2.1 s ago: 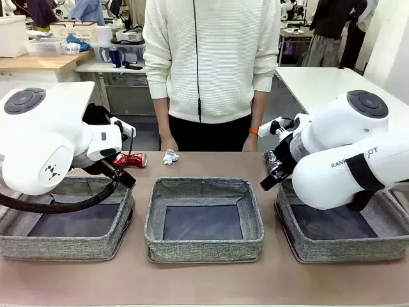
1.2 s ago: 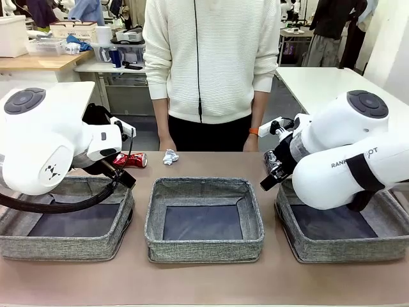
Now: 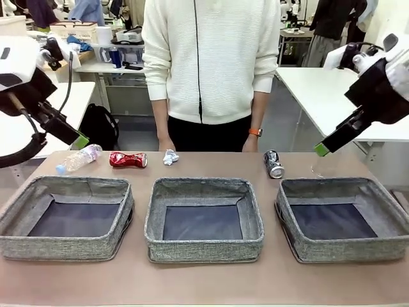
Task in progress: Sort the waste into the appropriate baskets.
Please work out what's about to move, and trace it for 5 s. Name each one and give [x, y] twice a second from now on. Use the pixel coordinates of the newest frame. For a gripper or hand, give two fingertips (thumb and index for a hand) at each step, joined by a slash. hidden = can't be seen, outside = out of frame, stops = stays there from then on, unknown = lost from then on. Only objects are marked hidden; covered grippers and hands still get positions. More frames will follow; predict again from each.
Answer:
hand on the left: [174, 155]/[168, 163] [175, 155]/[169, 163] [175, 155]/[170, 163] [177, 153]/[172, 161] [181, 126]/[179, 129] [171, 107]/[165, 109] [158, 133]/[134, 143] stops
robot's left gripper: [82, 143]/[64, 121] [64, 138]/[66, 132] [30, 122]/[42, 139] [26, 113]/[35, 137] [22, 112]/[32, 136] [22, 112]/[32, 137] [22, 112]/[32, 137] [48, 131]/[51, 143] [101, 167]/[100, 151] [103, 166]/[104, 144] [102, 159]/[105, 140]
robot's right gripper: [340, 132]/[318, 150] [325, 154]/[315, 148] [347, 145]/[358, 109] [347, 154]/[355, 119] stops

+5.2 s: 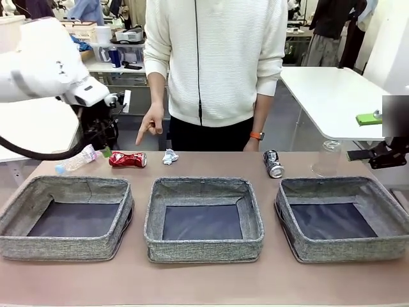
crushed red can: [128, 160] [128, 160] [128, 160] [128, 160] [128, 160] [126, 156] [124, 152] [112, 151] [103, 154] [117, 144] [143, 123]
hand on the left: [160, 133]/[137, 145] [162, 133]/[138, 145] [162, 133]/[140, 145] [164, 133]/[142, 145] [163, 132]/[142, 145] [163, 132]/[145, 143] [163, 131]/[148, 142] [166, 143]/[156, 153] [159, 152]/[153, 161] [160, 153]/[154, 161] [169, 152]/[164, 161]
hand on the right: [244, 156]/[249, 164] [244, 156]/[249, 164] [243, 156]/[249, 164] [243, 155]/[248, 163] [242, 155]/[247, 163] [240, 155]/[245, 163] [238, 154]/[243, 163] [232, 153]/[237, 162] [228, 153]/[234, 162] [232, 154]/[237, 162] [239, 155]/[244, 163]
robot's left gripper: [109, 155]/[113, 138] [119, 153]/[123, 137] [123, 161]/[127, 146] [124, 166]/[129, 151] [126, 161]/[126, 161] [126, 162]/[127, 159] [125, 161]/[127, 154] [115, 151]/[116, 143] [99, 165]/[100, 155] [105, 164]/[106, 154] [152, 142]/[143, 136]

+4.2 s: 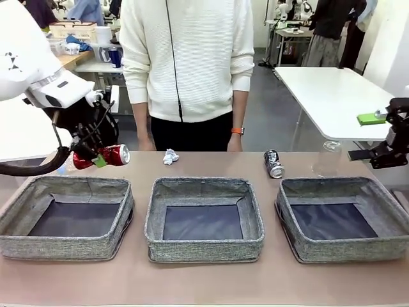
crushed red can: [101, 157] [127, 136] [153, 115] [178, 90] [196, 62] [205, 54] stops
hand on the left: [154, 153]/[148, 161] [164, 153]/[158, 161] [173, 152]/[167, 161] [181, 152]/[176, 161] [178, 153]/[173, 161] [171, 154]/[165, 162] stops
hand on the right: [228, 153]/[233, 162] [235, 154]/[240, 162] [242, 155]/[247, 163] [249, 156]/[253, 164] [248, 156]/[253, 164] [242, 155]/[246, 164] [238, 155]/[243, 162] [235, 153]/[240, 159] [232, 151]/[238, 156] [258, 131]/[268, 140] [283, 140]/[312, 154]
robot's left gripper: [102, 164]/[103, 154] [118, 157]/[115, 148] [169, 135]/[154, 131] [194, 89]/[173, 88] [215, 70]/[193, 68] [225, 58]/[202, 58] stops

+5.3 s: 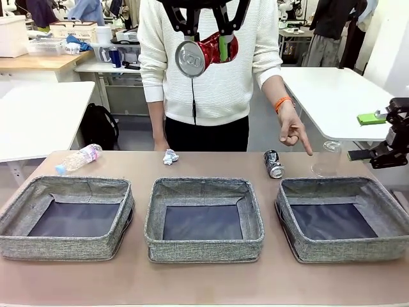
crushed red can: [206, 54] [246, 83] [286, 112] [327, 142] [344, 158] [337, 188] [327, 222] stops
hand on the left: [169, 153]/[162, 161] [169, 153]/[163, 161] [170, 153]/[163, 162] [169, 153]/[163, 161] [168, 153]/[162, 161] [168, 153]/[161, 161] [167, 153]/[161, 161] [165, 153]/[158, 162] [159, 153]/[153, 161] [154, 152]/[148, 160] [155, 152]/[149, 161]
hand on the right: [282, 141]/[311, 155] [281, 142]/[310, 156] [281, 143]/[309, 157] [281, 143]/[309, 158] [281, 144]/[309, 160] [281, 144]/[310, 160] [281, 145]/[310, 161] [241, 138]/[252, 146] [228, 143]/[232, 149] [231, 152]/[236, 161] [232, 154]/[237, 162]
robot's left gripper: [224, 59]/[202, 59] [243, 66]/[221, 66] [299, 106]/[277, 107] [346, 141]/[326, 140] [362, 160]/[343, 159] [363, 155]/[340, 154] [373, 152]/[332, 150] [370, 146]/[327, 145] [334, 73]/[287, 80] [224, 32]/[187, 60] [128, 23]/[111, 72]
robot's right gripper: [350, 155]/[358, 120] [365, 163]/[371, 129] outside outside outside outside outside outside outside [396, 172]/outside [370, 152]/[384, 100]

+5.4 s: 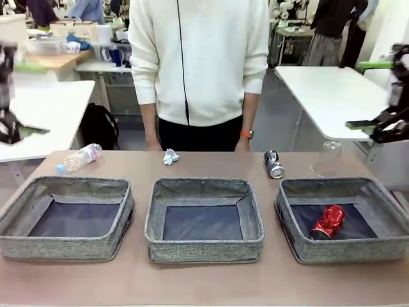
hand on the left: [162, 153]/[156, 162] [170, 153]/[164, 162] [173, 153]/[168, 162] [173, 153]/[167, 162] [172, 153]/[166, 161] [171, 153]/[165, 161] stops
hand on the right: [235, 155]/[240, 163] [242, 155]/[247, 163] [243, 156]/[247, 164] [242, 145]/[253, 156] [242, 132]/[260, 146] [242, 121]/[265, 138] stops
robot's left gripper: [47, 72]/[49, 126] [43, 91]/[47, 143] [44, 87]/[47, 139] stops
robot's right gripper: [349, 124]/[359, 70] [340, 118]/[348, 66] [341, 119]/[349, 65] [341, 119]/[349, 65] [341, 119]/[349, 65] [341, 119]/[349, 65] [316, 134]/[308, 94] [320, 132]/[291, 116] [324, 134]/[293, 122] [304, 148]/[276, 144] [292, 158]/[266, 157]

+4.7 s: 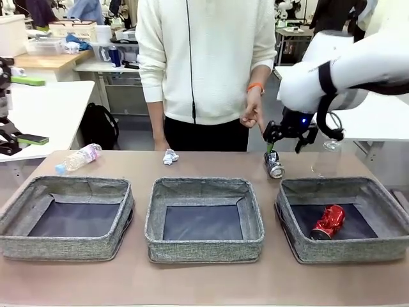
crushed black and silver can: [273, 164] [273, 164] [273, 164] [273, 164] [275, 164] [275, 164] [279, 157] [307, 121] [312, 123] [292, 126] [251, 93]
hand on the left: [169, 153]/[162, 161] [168, 153]/[162, 161] [168, 153]/[162, 161] [168, 153]/[162, 161] [168, 153]/[161, 161] [167, 153]/[161, 161] [167, 153]/[161, 161] [166, 153]/[159, 162] [155, 153]/[149, 162] [154, 153]/[148, 162] [157, 153]/[152, 162]
hand on the right: [243, 120]/[265, 139] [242, 121]/[263, 139] [241, 121]/[263, 140] [241, 121]/[262, 140] [241, 122]/[262, 140] [241, 122]/[262, 141] [241, 123]/[260, 141] [234, 145]/[242, 153] [230, 153]/[236, 161] [230, 155]/[236, 163] [234, 155]/[240, 163]
robot's right gripper: [297, 151]/[271, 149] [292, 161]/[266, 160] [288, 168]/[264, 166] [282, 168]/[266, 166] [279, 168]/[270, 167] [280, 167]/[270, 166] [283, 162]/[273, 160] [312, 122]/[300, 119] [316, 128]/[302, 124] [301, 136]/[288, 131] [249, 100]/[232, 95]

